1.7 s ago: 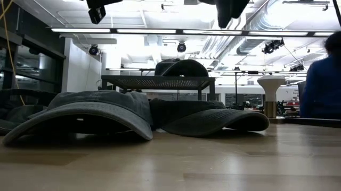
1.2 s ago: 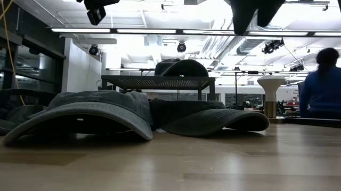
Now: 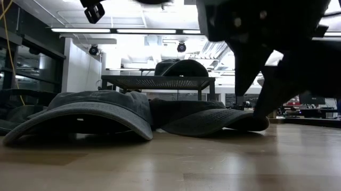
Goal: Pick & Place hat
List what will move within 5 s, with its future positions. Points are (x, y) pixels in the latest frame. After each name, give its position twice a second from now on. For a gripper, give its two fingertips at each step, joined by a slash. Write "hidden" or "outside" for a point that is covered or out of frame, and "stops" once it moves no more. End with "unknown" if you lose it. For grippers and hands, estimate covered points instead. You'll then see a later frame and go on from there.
dark green baseball cap: (207, 117) (201, 117) (198, 117) (200, 115) (202, 115) stops
robot's right gripper: (256, 116)/(240, 96) (235, 117)/(224, 98) (219, 124)/(213, 111) (219, 123)/(217, 118) (244, 117)/(244, 117) (263, 65)/(263, 65) (273, 71)/(301, 77) (146, 3)/(172, 23) outside (183, 43)/(202, 49) (181, 104)/(201, 105)

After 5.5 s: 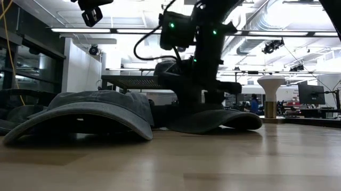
dark green baseball cap: (205, 118) (219, 120) (220, 93) (219, 59) (205, 30) (186, 18) (183, 13) (184, 14) (185, 16) (188, 19) (189, 20)
gray denim baseball cap: (85, 116) (79, 116) (75, 116) (72, 117) stops
robot's left gripper: outside outside (110, 0)/outside (114, 2)/outside outside outside outside outside (143, 9)/outside (152, 11)/outside (155, 4)/outside
robot's right gripper: (185, 124)/(203, 124) (202, 139)/(214, 138) (214, 135)/(214, 135) (204, 57)/(204, 57) (190, 15)/(190, 15) outside outside outside (176, 1)/(176, 1) stops

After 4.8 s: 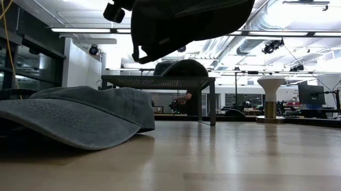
dark green baseball cap: (189, 20) (189, 20) (146, 14) (103, 9) (111, 3) (111, 2) (118, 4) (145, 6) hidden hidden hidden
robot's left gripper: (153, 8)/outside (155, 3)/outside outside outside outside outside outside outside outside outside outside
robot's right gripper: (176, 3)/(176, 3) (176, 3)/(176, 3) outside outside outside outside outside outside outside outside outside

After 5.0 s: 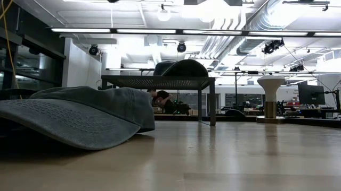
dark green baseball cap: hidden (145, 3) (140, 2) (145, 3) (161, 5) (175, 8) (177, 11) (176, 14) (172, 12) (163, 9) (169, 7)
robot's left gripper: outside outside outside outside outside outside outside (157, 9)/outside (159, 16)/outside (161, 12)/outside outside

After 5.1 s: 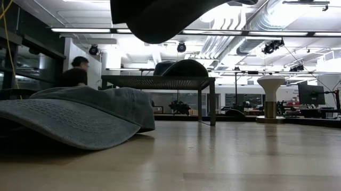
dark green baseball cap: (170, 6) (174, 14) (169, 10) (170, 10) (169, 11) (164, 12) (136, 20) (111, 8) (135, 21) (131, 36) (132, 35)
robot's left gripper: outside outside outside outside outside outside outside outside outside (133, 9)/(133, 7) (131, 13)/(131, 11)

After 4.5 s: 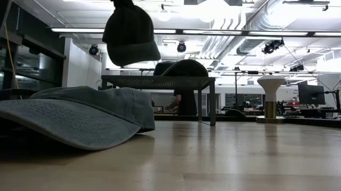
dark green baseball cap: (131, 36) (132, 35) (131, 38) (127, 46) (130, 54) (134, 57) (137, 58) (137, 58) (136, 63) (135, 67) (134, 67)
robot's left gripper: (133, 9)/(133, 7) (131, 13)/(131, 11) (132, 11)/(132, 9) (129, 24)/(129, 22) (136, 33)/(136, 32) (141, 41)/(141, 40) (145, 42)/(145, 41) (145, 43)/(145, 41) (145, 44)/(144, 40) (145, 45)/(144, 41) (133, 25)/(134, 19)
robot's right gripper: outside outside outside outside outside outside/(203, 0) outside/(202, 6) (185, 8)/(191, 15) (185, 8)/(190, 15) (185, 9)/(191, 15) (184, 10)/(188, 17)

